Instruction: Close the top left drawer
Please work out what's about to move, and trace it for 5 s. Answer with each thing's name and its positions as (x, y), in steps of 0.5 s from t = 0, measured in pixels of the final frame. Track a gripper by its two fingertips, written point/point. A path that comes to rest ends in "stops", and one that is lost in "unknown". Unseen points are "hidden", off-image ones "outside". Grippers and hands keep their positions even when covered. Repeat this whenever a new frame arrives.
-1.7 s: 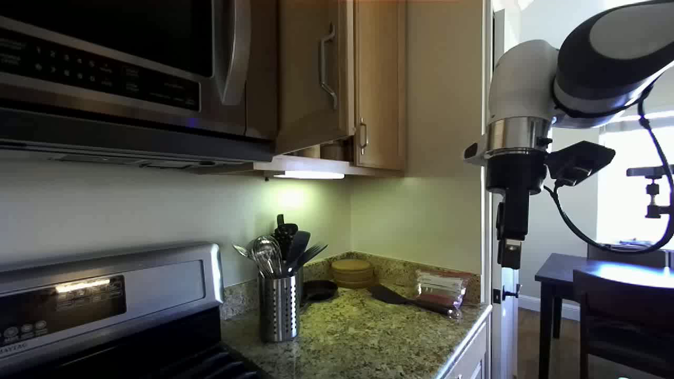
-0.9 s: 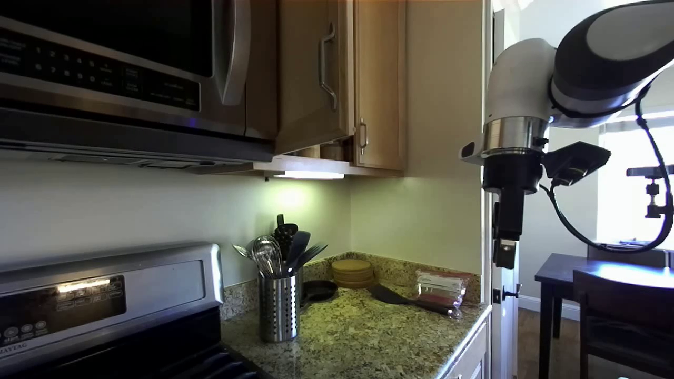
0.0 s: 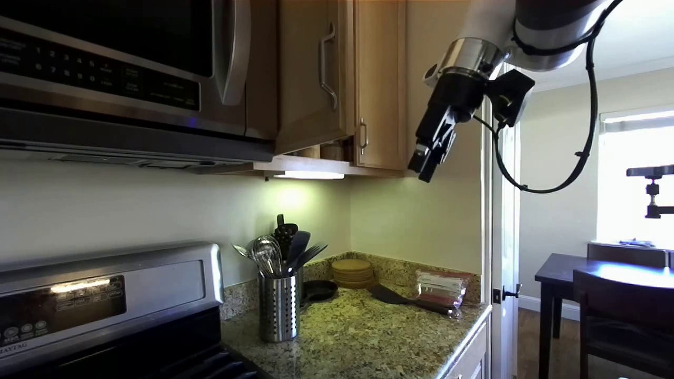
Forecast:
wooden cabinet door with metal handle: (315, 69) (315, 69) (315, 69) (315, 69) (315, 69) (315, 69) (316, 69) (317, 70) (324, 71) (340, 74) (343, 75)
gripper: (422, 180)/(413, 170) (392, 146)/(378, 130) (377, 131)/(367, 114) (380, 116)/(375, 95) (375, 106)/(366, 80) (355, 96)/(338, 65) (352, 94)/(332, 67) (358, 91)/(335, 70) (375, 91)/(350, 78) (404, 106)/(381, 101) (413, 108)/(390, 103)

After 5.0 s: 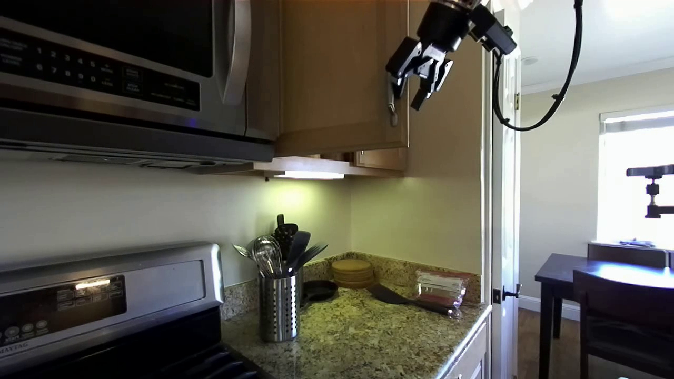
gripper: (413, 108)/(390, 103) (432, 129)/(420, 127) (458, 140)/(455, 140) (449, 144)/(457, 140) (400, 111)/(400, 109) (380, 91)/(379, 91) (385, 97)/(385, 96) (396, 115)/(396, 115) (395, 136)/(394, 136) (393, 160)/(392, 160) (425, 215)/(416, 221)

